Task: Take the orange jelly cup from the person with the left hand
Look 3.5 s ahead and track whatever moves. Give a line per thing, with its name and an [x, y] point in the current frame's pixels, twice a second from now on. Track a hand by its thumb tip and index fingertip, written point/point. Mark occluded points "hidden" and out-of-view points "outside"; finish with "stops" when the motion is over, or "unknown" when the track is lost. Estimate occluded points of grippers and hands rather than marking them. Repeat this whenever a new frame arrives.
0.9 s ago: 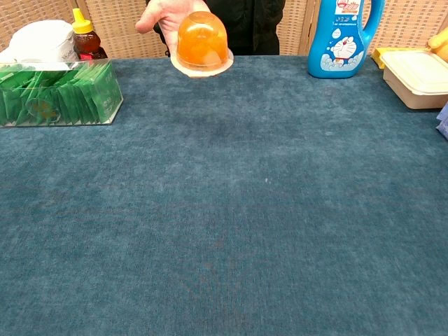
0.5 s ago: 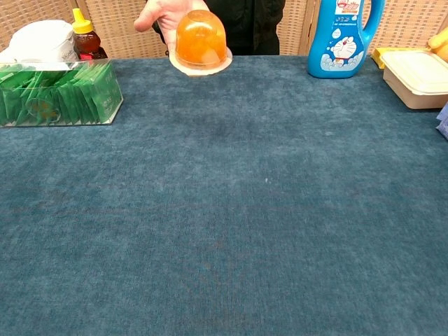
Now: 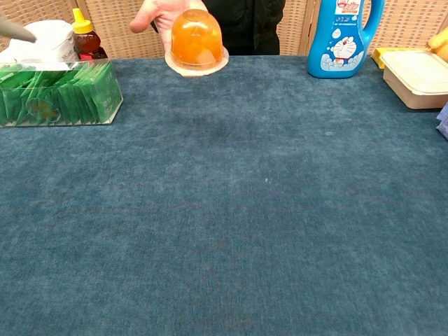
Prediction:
orange jelly cup: [197, 44] [192, 45] [189, 39] [186, 34] [187, 27] [163, 44] [123, 111] [134, 143]
silver robot hand: [35, 39]/[46, 0] [148, 62]/[166, 0] [188, 63]/[209, 7] [188, 54]/[207, 9] [188, 39]/[207, 3] [160, 56]/[183, 15] [119, 120]/[140, 80] [123, 143]/[150, 99]
human hand: [132, 28]/[184, 66] [125, 29]/[180, 66] [119, 29]/[179, 64] [113, 28]/[177, 64] [114, 23]/[181, 61] [134, 29]/[195, 57] [137, 32]/[201, 53] [128, 18]/[193, 40]

